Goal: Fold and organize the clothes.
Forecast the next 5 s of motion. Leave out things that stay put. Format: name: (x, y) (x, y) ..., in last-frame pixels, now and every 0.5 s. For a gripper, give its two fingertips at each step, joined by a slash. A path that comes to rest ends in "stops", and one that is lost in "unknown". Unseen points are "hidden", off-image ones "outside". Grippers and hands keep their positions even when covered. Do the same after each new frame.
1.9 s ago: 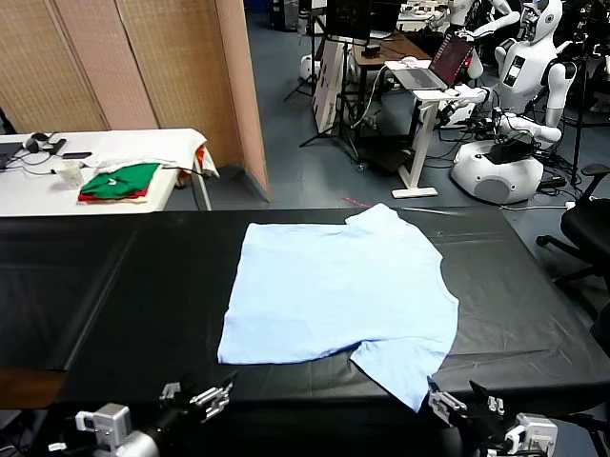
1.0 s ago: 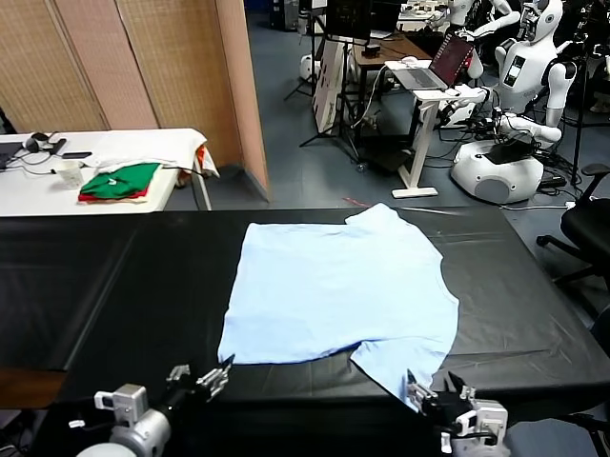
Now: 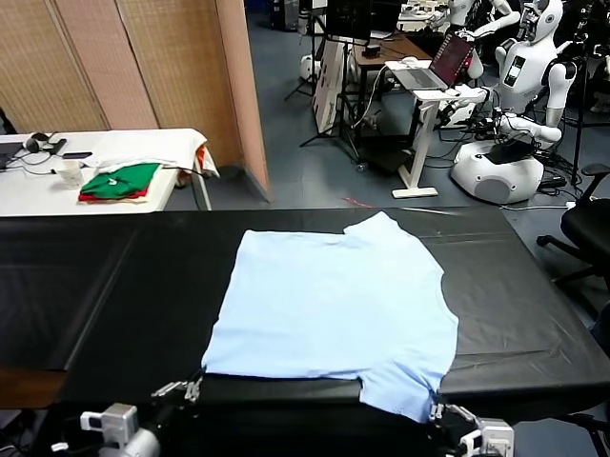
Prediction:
light blue T-shirt: (336, 311) (338, 302) (340, 292) (341, 288) (342, 287) (342, 287) (342, 287) (339, 291) (327, 306) (322, 315) (322, 315)
robot's left gripper: (205, 368)/(209, 368) (218, 341)/(222, 341) (222, 302)/(225, 302) (233, 294)/(236, 294) (225, 291)/(242, 293) (212, 318)/(246, 319) (215, 327)/(245, 328) (224, 330)/(227, 330) (199, 348)/(203, 348) (185, 372)/(209, 374) (182, 328)/(222, 328)
robot's right gripper: (434, 377)/(430, 376) (431, 326)/(428, 325) (424, 303)/(421, 303) (423, 294)/(420, 294) (448, 319)/(410, 318) (465, 338)/(426, 334) (457, 339)/(433, 336) (440, 340)/(437, 340) (436, 351)/(433, 352) (457, 348)/(418, 355) (442, 285)/(403, 292)

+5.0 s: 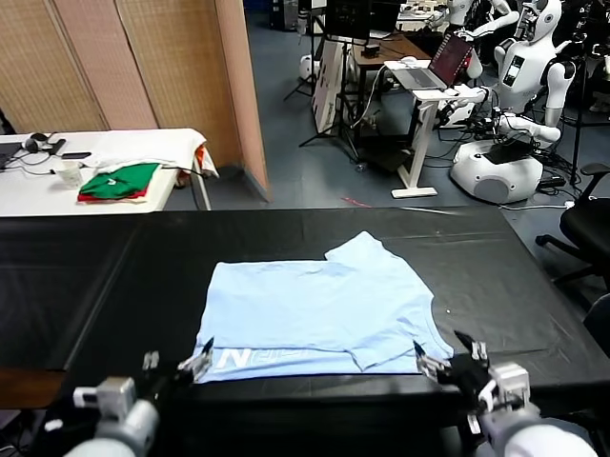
light blue T-shirt: (322, 315) (322, 315) (322, 315) (322, 315) (323, 315) (323, 317) (324, 321) (325, 328) stops
robot's left gripper: (182, 328)/(222, 328) (200, 273)/(233, 272) (208, 260)/(238, 259) (210, 265)/(239, 263) (226, 264)/(232, 264) (228, 259)/(231, 259) (219, 268)/(222, 269) (219, 296)/(223, 297) (215, 323)/(219, 324) (206, 320)/(229, 324) (205, 295)/(239, 294)
robot's right gripper: (442, 285)/(403, 292) (416, 243)/(382, 247) (402, 235)/(371, 240) (401, 239)/(372, 244) (386, 241)/(383, 242) (391, 227)/(389, 228) (412, 256)/(409, 257) (424, 286)/(421, 287) (422, 313)/(419, 314) (449, 299)/(412, 305) (449, 276)/(414, 277)

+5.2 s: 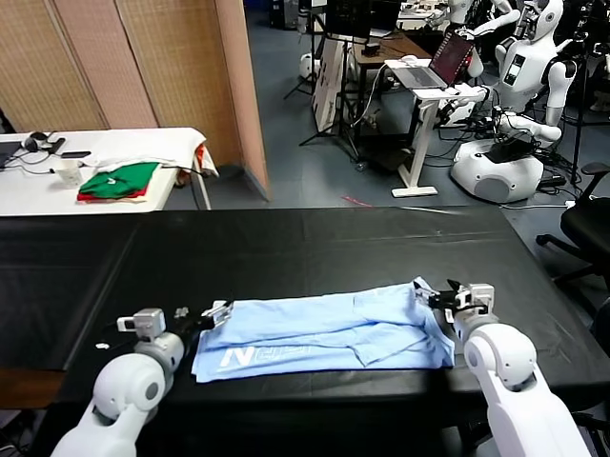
light blue T-shirt: (326, 332) (326, 332) (326, 328) (325, 328) (325, 328) (325, 328) (323, 328) (292, 328) (254, 328) (279, 328) (291, 328)
robot's left gripper: (205, 300)/(238, 298) (213, 303)/(227, 302) (219, 291)/(222, 291) (192, 292)/(226, 292) (188, 318)/(223, 314) (197, 329)/(232, 324) (218, 329)/(224, 327) (172, 317)/(177, 318) (154, 302)/(160, 303) (261, 305)/(266, 305) (314, 305)/(319, 306)
robot's right gripper: (445, 276)/(410, 277) (428, 276)/(425, 276) (427, 281)/(420, 281) (457, 284)/(419, 284) (471, 303)/(432, 302) (469, 307)/(430, 306) (468, 309)/(429, 307) (468, 314)/(429, 312) (471, 324)/(432, 320) (486, 342)/(445, 336) (485, 345)/(444, 338)

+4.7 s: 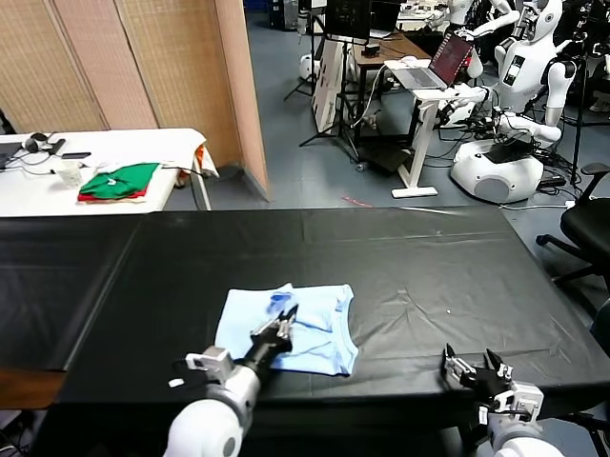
light blue T-shirt: (288, 328) (293, 328) (294, 328) (294, 328) (294, 328) (294, 328) (290, 328) (238, 321) (187, 314) (160, 303) (198, 304)
robot's left gripper: (292, 304)/(297, 305) (325, 306)/(330, 306) (331, 310)/(345, 309) (295, 294)/(329, 293) (235, 297)/(270, 297) (230, 305)/(262, 301) (232, 316)/(258, 306) (247, 310)/(250, 308) (187, 297)/(191, 297) (107, 261)/(112, 262) (228, 278)/(232, 278)
robot's right gripper: (487, 345)/(446, 338) (484, 345)/(443, 338) (464, 330)/(425, 327) (415, 299)/(378, 306) (377, 308)/(343, 323) (389, 290)/(351, 297) (406, 288)/(367, 294) (413, 288)/(373, 293) (422, 297)/(383, 300) (415, 302)/(376, 305) (416, 309)/(378, 312)

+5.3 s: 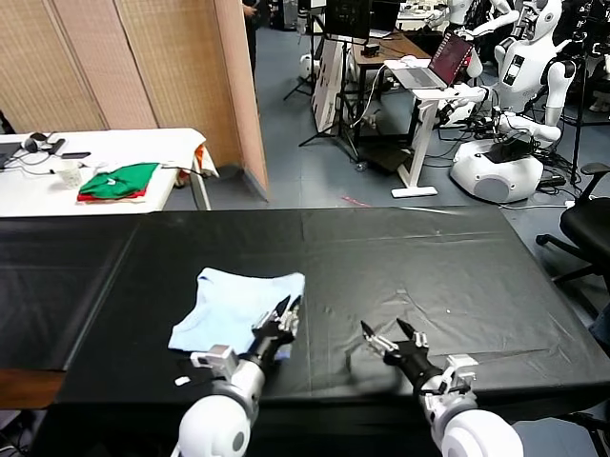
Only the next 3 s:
light blue T-shirt: (239, 314) (246, 317) (263, 319) (280, 321) (294, 320) (307, 320) (315, 320)
robot's left gripper: (283, 293)/(288, 293) (268, 288)/(303, 289) (248, 290)/(285, 292) (229, 285)/(265, 285) (216, 291)/(253, 292) (199, 310)/(239, 312) (188, 348)/(229, 352)
robot's right gripper: (402, 313)/(366, 314) (350, 320)/(317, 322) (314, 326)/(290, 328) (334, 322)/(331, 322) (399, 318)/(374, 321) (454, 322)/(411, 325) (475, 375)/(426, 374)

